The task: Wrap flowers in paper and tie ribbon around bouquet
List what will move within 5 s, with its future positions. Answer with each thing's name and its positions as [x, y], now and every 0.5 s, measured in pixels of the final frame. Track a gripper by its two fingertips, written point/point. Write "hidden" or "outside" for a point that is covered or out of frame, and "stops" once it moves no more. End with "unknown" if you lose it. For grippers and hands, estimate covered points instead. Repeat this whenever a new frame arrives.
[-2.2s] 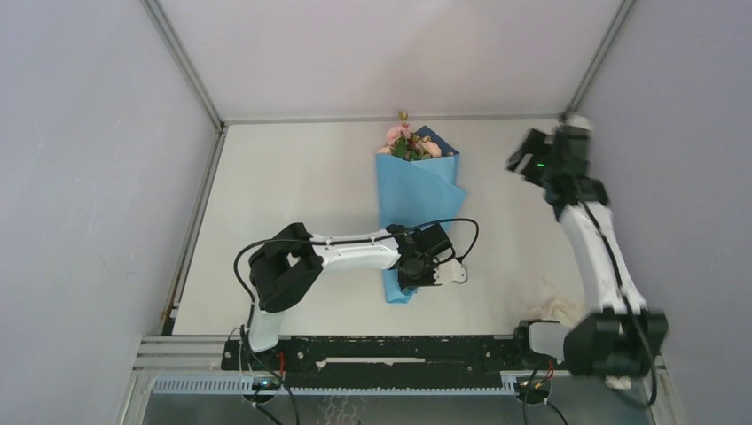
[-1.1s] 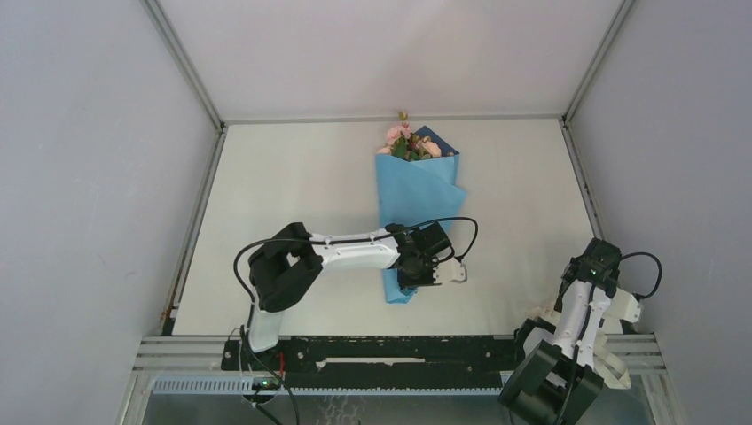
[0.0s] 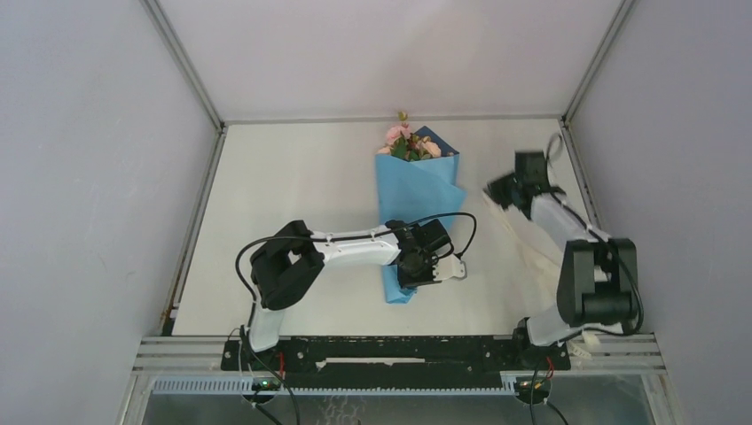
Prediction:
cream ribbon: [538, 261] [517, 215] [532, 220] [534, 224] [535, 228] [535, 229] [524, 242] stops
robot's left gripper: [411, 284]/[411, 288] [411, 284]/[411, 288] [411, 284]/[411, 288] [411, 284]/[412, 287] [411, 283]/[412, 286] [411, 283]/[412, 286] [411, 283]/[412, 286] [411, 283]/[412, 286] [411, 283]/[412, 286] [411, 283]/[412, 286] [412, 266]/[412, 288]
robot's right gripper: [487, 192]/[487, 192] [546, 118]/[546, 118] [577, 193]/[585, 201] [501, 155]/[516, 157] [496, 175]/[513, 173] [497, 181]/[497, 181] [455, 247]/[470, 247] [442, 210]/[461, 217] [440, 193]/[457, 204] [441, 187]/[446, 191] [437, 189]/[437, 189]

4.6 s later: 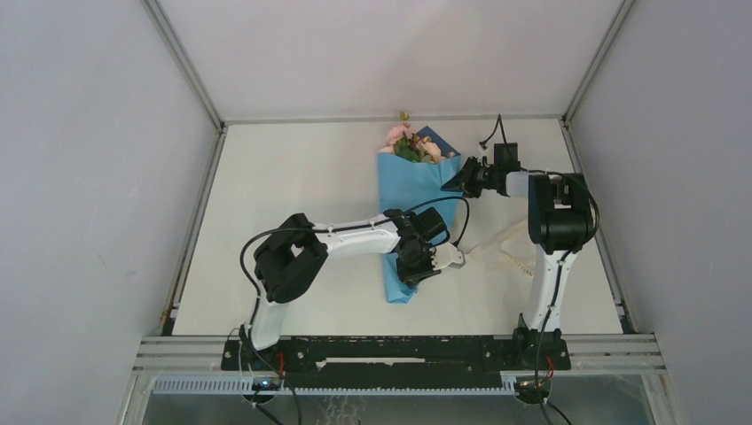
flower bouquet in blue paper: [415, 202] [408, 204] [404, 206] [406, 210] [407, 210] [409, 210] [409, 209] [413, 203] [414, 211] [406, 224] [405, 231]
cream ribbon: [522, 242] [522, 242] [522, 242] [520, 244] [510, 254] [501, 265] [465, 278] [434, 278] [415, 260] [385, 237] [428, 253]
robot's left gripper: [411, 283]/[412, 286] [425, 252]/[423, 277] [468, 237]/[457, 263] [471, 235]/[463, 258] [458, 264]/[458, 264] [403, 319]/[403, 319] [341, 316]/[341, 316] [337, 256]/[337, 256] [321, 186]/[321, 186] [302, 131]/[302, 131] [412, 197]/[412, 197]
robot's right gripper: [442, 188]/[443, 190] [435, 188]/[435, 188] [432, 186]/[432, 186] [433, 189]/[433, 189] [432, 188]/[432, 188] [434, 183]/[434, 183] [436, 181]/[436, 181] [435, 172]/[435, 172] [436, 181]/[436, 181] [432, 202]/[432, 202] [426, 205]/[430, 208]

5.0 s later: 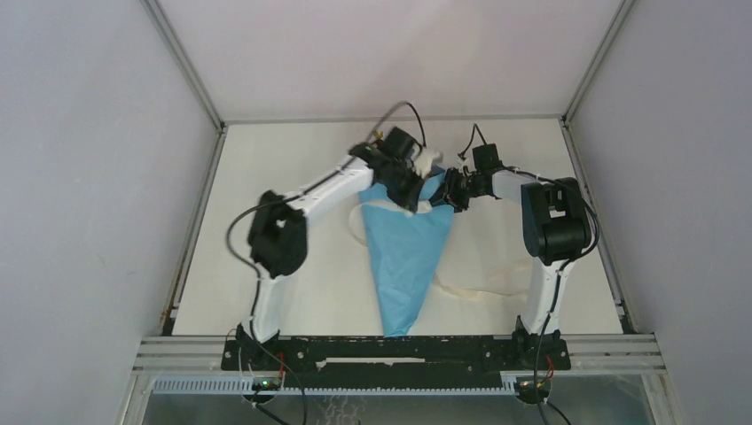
cream ribbon: [432, 255] [445, 258] [448, 258] [448, 258] [448, 258] [456, 250] [429, 222] [418, 233] [417, 237] [421, 244] [422, 246]
robot's left gripper: [415, 209]/[415, 209] [417, 234]/[417, 234] [418, 234]/[418, 234] [418, 234]/[418, 234] [417, 234]/[417, 234] [415, 235]/[415, 235] [413, 235]/[413, 235] [406, 229]/[406, 229] [375, 210]/[375, 210] [390, 261]/[390, 261] [416, 240]/[416, 240]
robot's right gripper: [427, 205]/[432, 209] [457, 182]/[482, 192] [570, 194]/[588, 217] [503, 266]/[518, 290] [502, 285]/[517, 306] [517, 263]/[517, 263] [462, 180]/[462, 180] [405, 244]/[405, 244] [408, 241]/[408, 241] [395, 217]/[397, 218] [401, 211]/[408, 214]

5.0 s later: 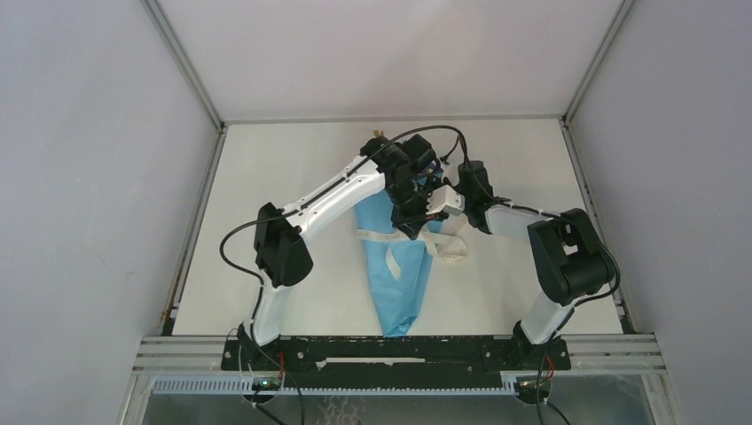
cream ribbon: [422, 245] [419, 238] [410, 235] [406, 235] [406, 235] [407, 234] [409, 232] [411, 231] [410, 231] [401, 232] [397, 231]
robot's left gripper: [415, 239]/[415, 239] [416, 215]/[416, 215] [414, 226]/[414, 226] [416, 232]/[416, 232] [419, 234]/[419, 234] [420, 232]/[420, 232] [418, 232]/[418, 232] [418, 231]/[418, 231] [417, 231]/[417, 231] [416, 231]/[417, 232] [408, 226]/[416, 232]
robot's right gripper: [403, 211]/[410, 213] [419, 203]/[426, 206] [410, 229]/[415, 229] [411, 225]/[418, 226] [402, 236]/[410, 236] [406, 236]/[414, 236] [385, 233]/[393, 228] [380, 251]/[388, 247] [390, 253]/[390, 253] [431, 235]/[431, 235] [425, 238]/[425, 238]

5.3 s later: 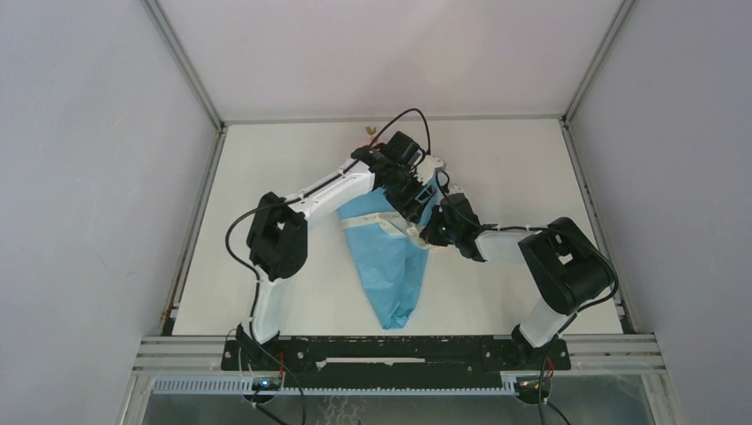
robot's left gripper: [406, 208]/[418, 221] [381, 193]/[384, 196] [377, 215]/[387, 222] [388, 223]/[399, 231] [386, 223]/[386, 223] [362, 220]/[362, 220] [376, 230]/[376, 230] [377, 229]/[377, 229] [384, 221]/[384, 221] [391, 205]/[391, 205] [392, 205]/[392, 205]
robot's right gripper: [423, 234]/[423, 234] [423, 234]/[423, 234] [423, 234]/[423, 234] [423, 234]/[423, 234] [424, 234]/[424, 234] [427, 236]/[427, 236] [413, 224]/[413, 224] [417, 210]/[417, 210] [418, 227]/[418, 227] [419, 239]/[419, 239] [412, 234]/[412, 234]

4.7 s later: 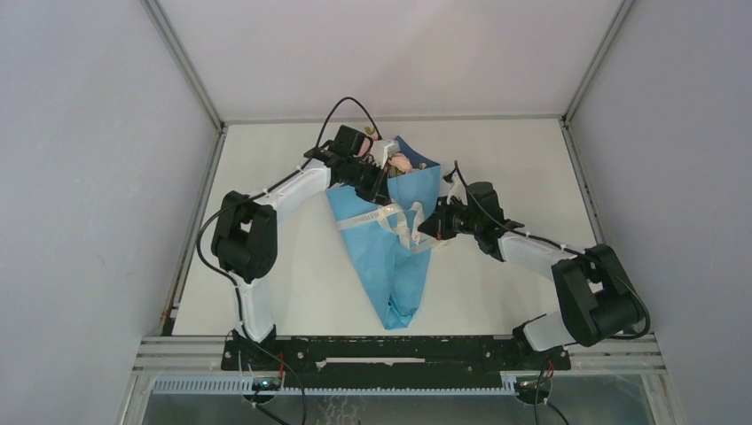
cream ribbon: [396, 227] [395, 226] [391, 225] [391, 225] [389, 224] [389, 223] [393, 222] [409, 221] stops
robot's left gripper: [392, 205]/[392, 205] [392, 205]/[392, 205] [392, 205]/[392, 205] [392, 206]/[392, 206] [392, 207]/[392, 207] [392, 207]/[392, 207] [391, 207]/[391, 207] [400, 216]/[400, 216] stops
robot's right gripper: [418, 228]/[418, 228] [408, 235]/[408, 235] [397, 234]/[398, 234] [410, 241]/[419, 239] [404, 248]/[413, 244] [396, 245]/[398, 244] [422, 239]/[422, 239] [445, 215]/[445, 215] [449, 198]/[450, 198] [450, 203]/[454, 203] [420, 233]/[421, 233]

